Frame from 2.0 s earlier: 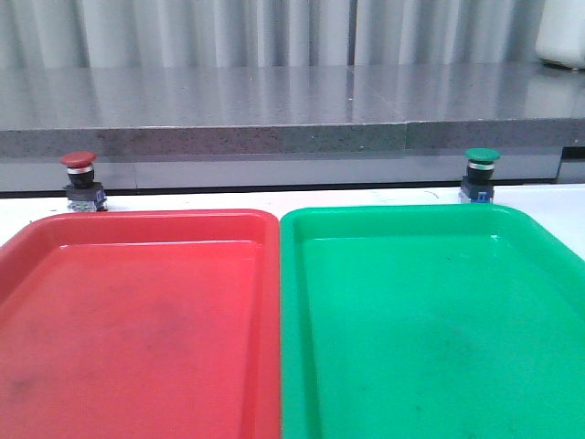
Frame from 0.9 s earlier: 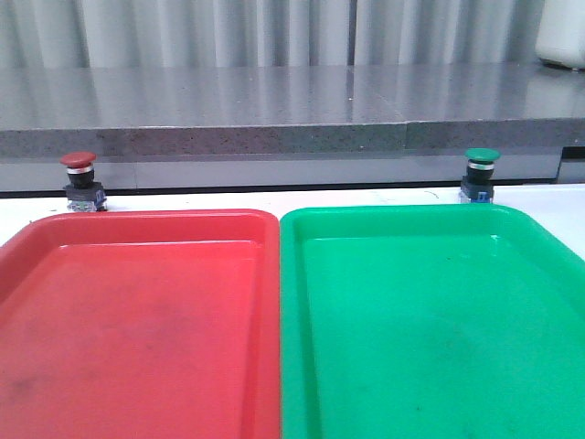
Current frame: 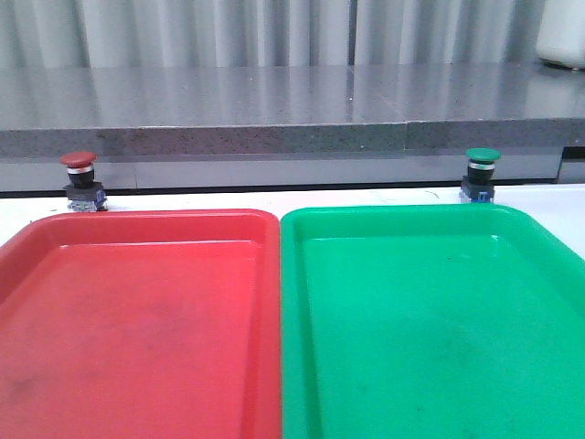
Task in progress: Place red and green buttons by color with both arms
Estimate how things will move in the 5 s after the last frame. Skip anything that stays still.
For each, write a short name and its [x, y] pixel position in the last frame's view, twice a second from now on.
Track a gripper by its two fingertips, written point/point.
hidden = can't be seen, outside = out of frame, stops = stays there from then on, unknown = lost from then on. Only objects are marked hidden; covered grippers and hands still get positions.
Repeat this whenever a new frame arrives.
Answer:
red push button: [83, 182] [83, 182] [83, 182] [83, 182] [83, 182] [83, 182] [83, 182] [82, 177] [73, 153] [66, 143] [60, 181]
left gripper: outside outside outside outside outside outside [6, 142]/[69, 138] [34, 163]/[100, 159] [40, 141]/[92, 137] [42, 131]/[85, 127] [32, 164]/[83, 158]

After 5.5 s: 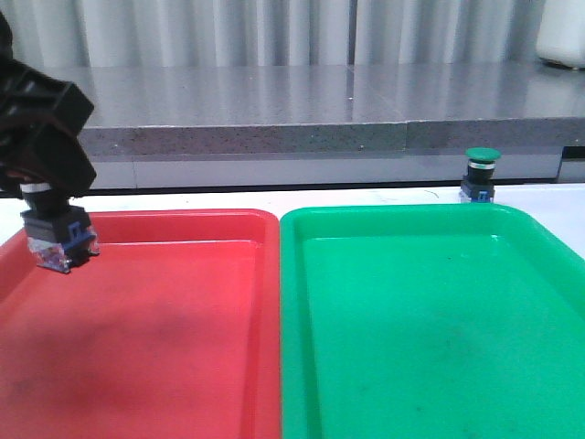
red push button: [54, 219] [66, 262] [77, 288] [82, 289] stops
left gripper: [22, 197]/[80, 190] [34, 242]/[91, 239] [39, 268]/[103, 269] [20, 210]/[91, 213] [0, 128]/[61, 129] outside outside outside outside outside outside
right gripper: outside outside outside outside outside outside outside outside outside [530, 129]/[583, 123] [501, 147]/[556, 140]

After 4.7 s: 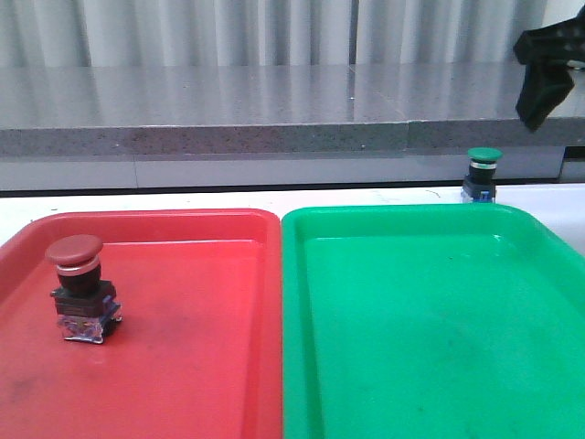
green push button: [479, 177] [479, 177] [479, 177] [480, 177] [489, 152] [510, 105] [520, 132] [500, 228] [491, 258] [489, 272] [489, 273]
right gripper: [530, 129]/[583, 123] [482, 160]/[537, 152] [456, 178]/[503, 168] [463, 177]/[498, 166] [469, 150]/[506, 140] [487, 98]/[531, 87] [493, 125]/[543, 109] [471, 219]/[523, 198] [466, 255]/[515, 233] [462, 271]/[517, 245] [458, 265]/[523, 235]

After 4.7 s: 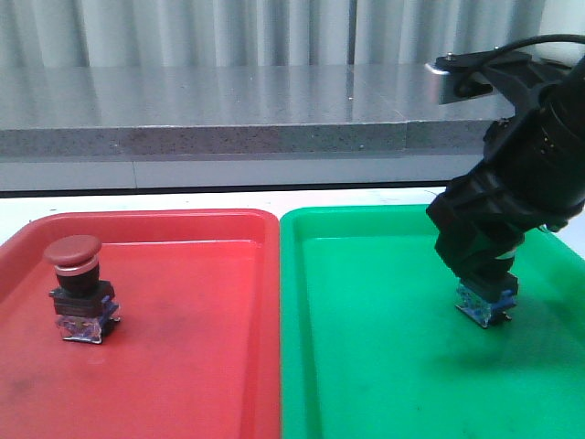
right gripper: [460, 273]/[520, 244] [457, 259]/[526, 228] [503, 168]/[576, 142] outside outside outside outside outside outside outside outside

